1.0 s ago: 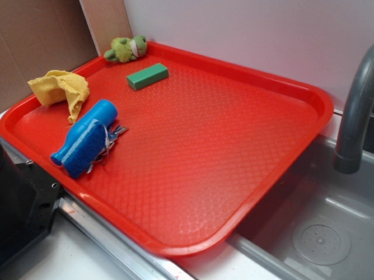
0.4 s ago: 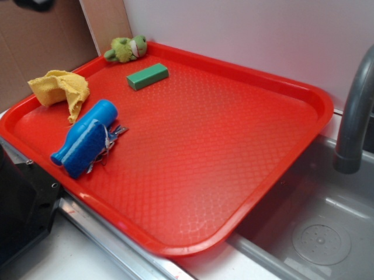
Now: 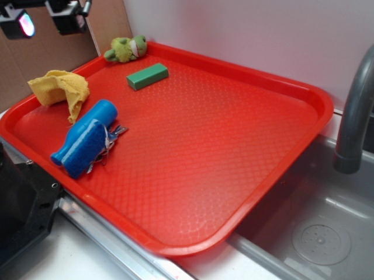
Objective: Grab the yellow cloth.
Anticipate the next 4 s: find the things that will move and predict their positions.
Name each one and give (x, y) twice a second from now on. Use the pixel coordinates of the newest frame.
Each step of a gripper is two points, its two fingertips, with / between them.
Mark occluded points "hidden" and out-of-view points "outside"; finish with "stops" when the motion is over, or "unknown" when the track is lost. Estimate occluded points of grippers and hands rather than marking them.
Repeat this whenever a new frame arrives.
yellow cloth: (61, 91) (62, 92) (65, 96) (67, 100) (69, 103) (86, 26) (88, 8) (85, 5) (83, 2)
robot's right gripper: (32, 34)/(75, 31) (42, 66)/(81, 51) (51, 97)/(87, 83) (58, 105)/(78, 95) (78, 99)/(93, 95) (106, 27)/(123, 29) outside outside outside

